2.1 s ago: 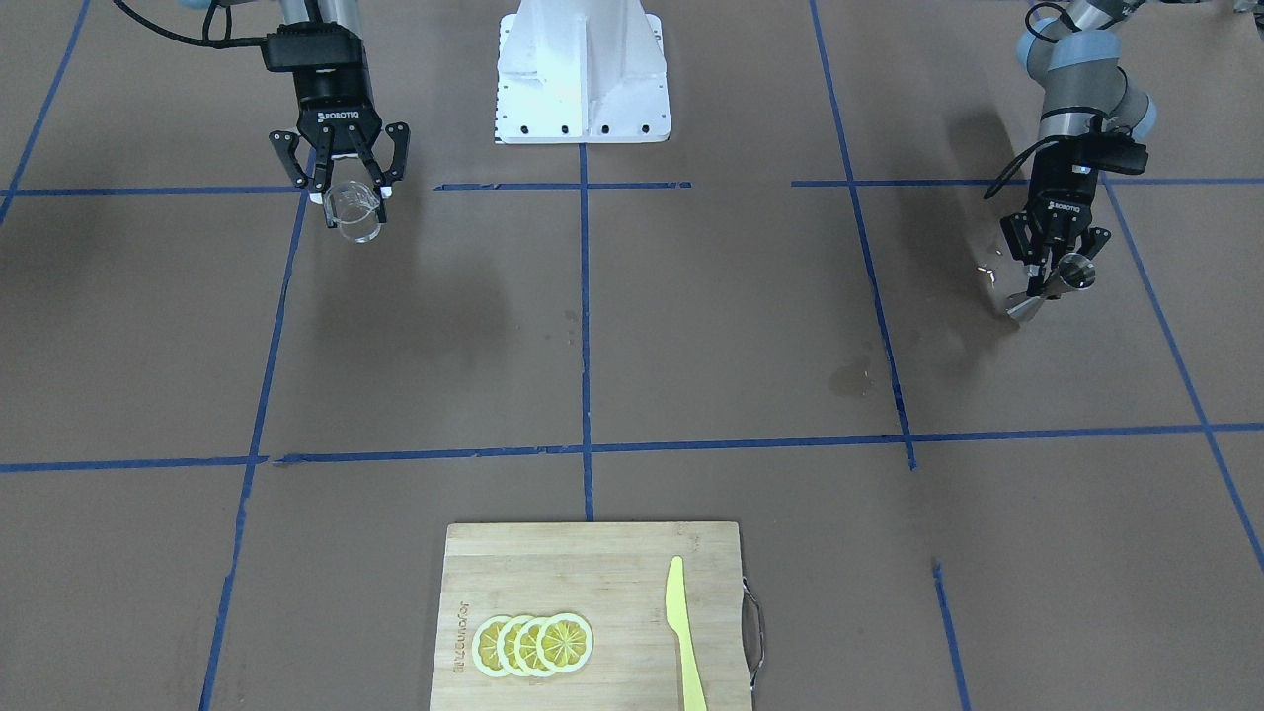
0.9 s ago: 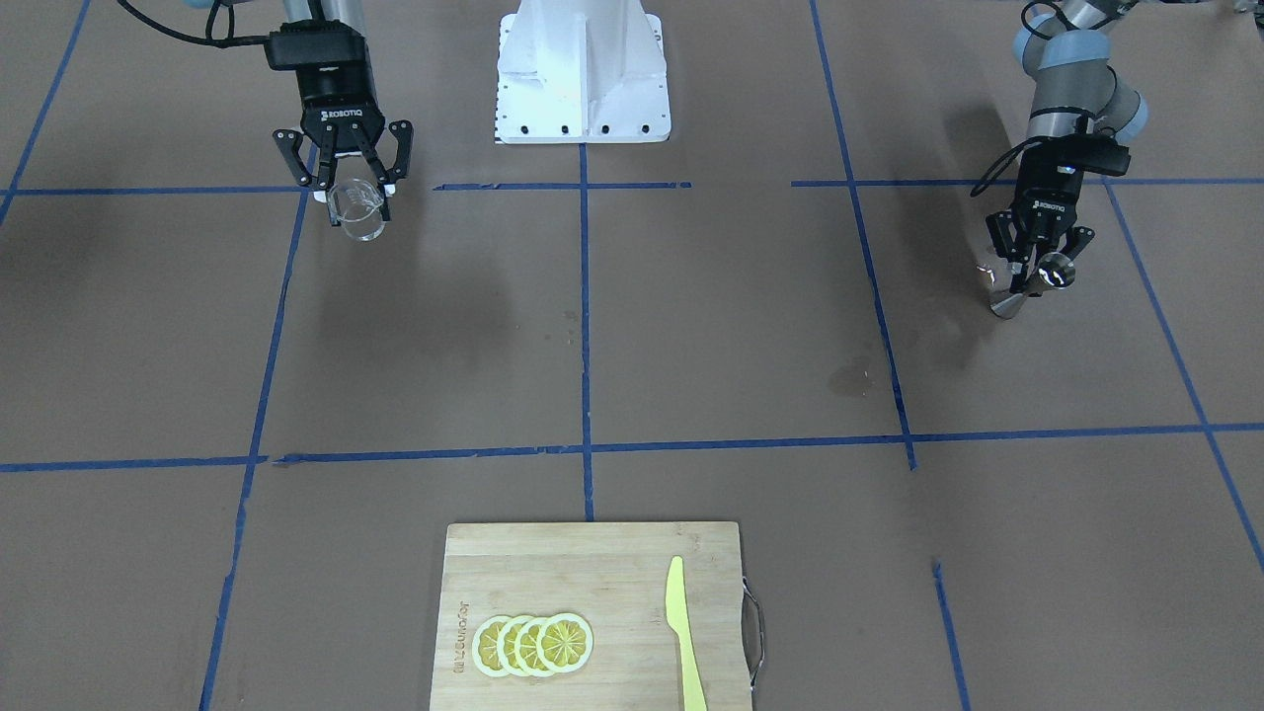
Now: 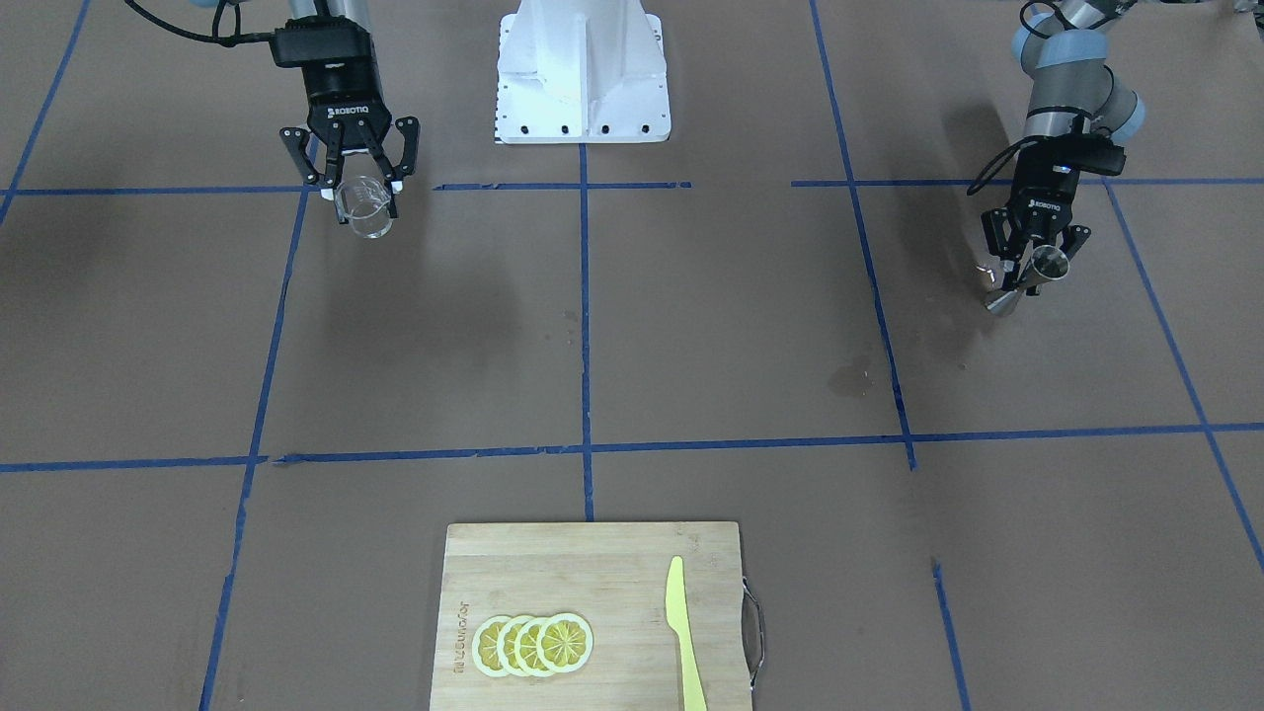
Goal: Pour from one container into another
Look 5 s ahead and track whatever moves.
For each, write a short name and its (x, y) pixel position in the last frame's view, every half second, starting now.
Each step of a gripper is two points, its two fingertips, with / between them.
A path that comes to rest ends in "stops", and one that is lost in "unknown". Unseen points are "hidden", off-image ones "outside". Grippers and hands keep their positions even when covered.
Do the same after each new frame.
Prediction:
clear glass cup: (365, 205) (367, 204) (368, 202) (368, 202) (366, 205) (360, 217) (352, 233) (324, 251) (288, 271) (253, 290) (248, 292)
robot's left gripper: (1030, 297)/(1009, 293) (1038, 297)/(1001, 289) (1042, 289)/(999, 279) (1055, 260)/(993, 241) (1056, 232)/(998, 207) (1145, 228)/(1079, 203) outside/(1224, 223) outside outside outside outside
robot's right gripper: (390, 220)/(346, 225) (392, 219)/(348, 224) (393, 216)/(348, 221) (392, 213)/(348, 219) (391, 215)/(346, 221) (386, 236)/(343, 240) (381, 249)/(340, 252) (323, 264)/(282, 265) (288, 294)/(250, 295) (273, 307)/(236, 308) (274, 307)/(237, 308)

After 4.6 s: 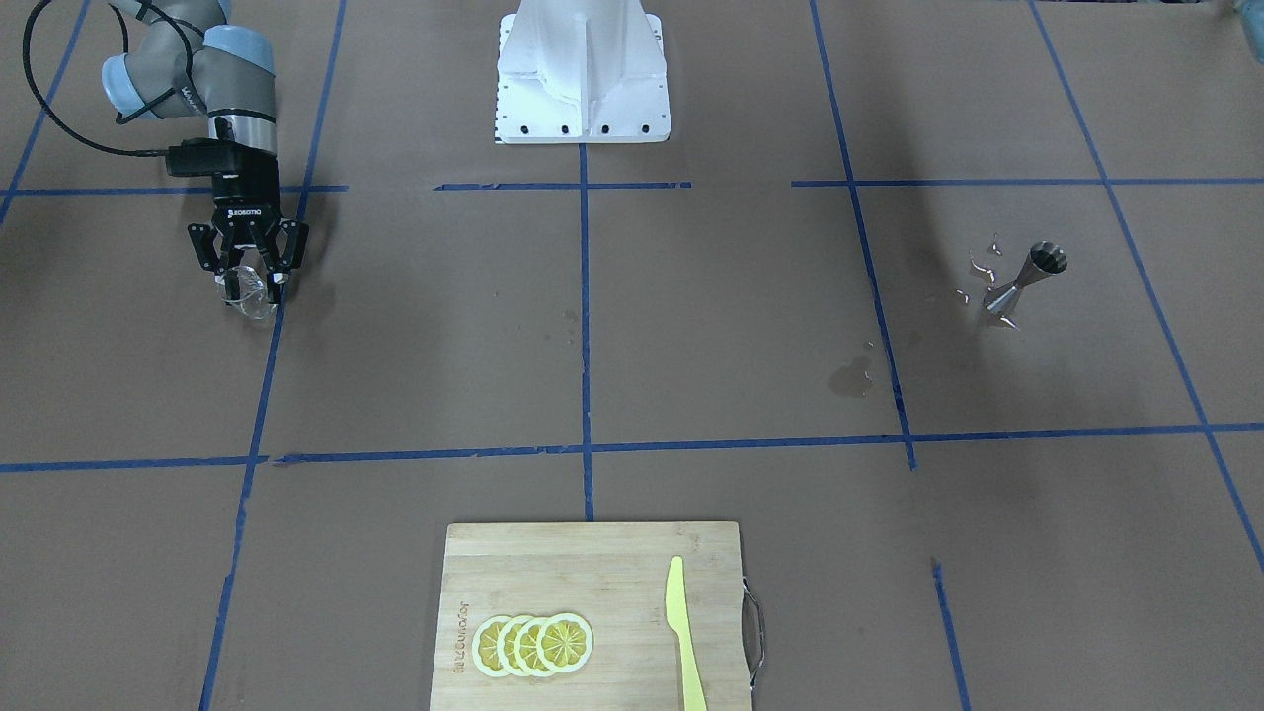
robot's right gripper: (272, 308)/(236, 309) (274, 307)/(237, 308) (273, 306)/(237, 307) (276, 305)/(232, 306) (278, 303)/(229, 305) (281, 287)/(215, 292) (268, 257)/(202, 265) (243, 222)/(174, 231) (214, 201)/(142, 213) (139, 199)/(66, 219) (22, 206)/outside

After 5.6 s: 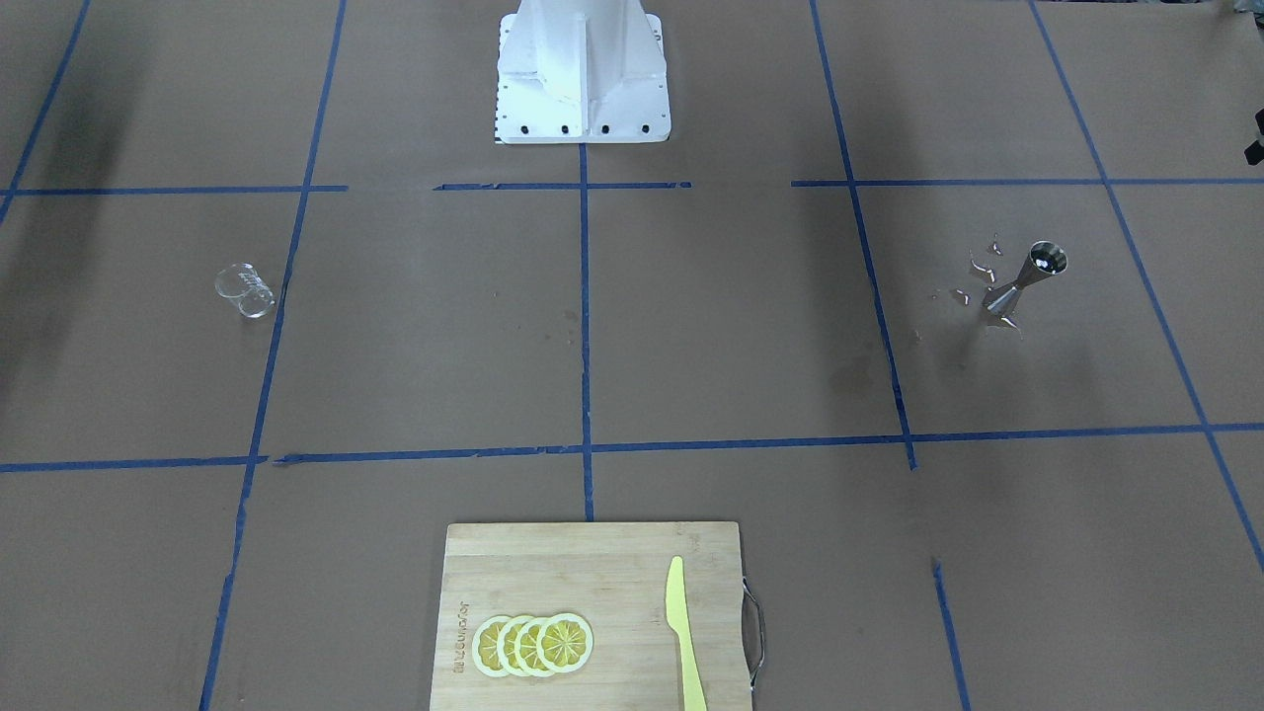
robot's left gripper: outside/(1254, 161) outside/(1247, 154) outside/(1247, 154) outside/(1247, 153) outside/(1246, 150) outside/(1255, 137) outside outside stops

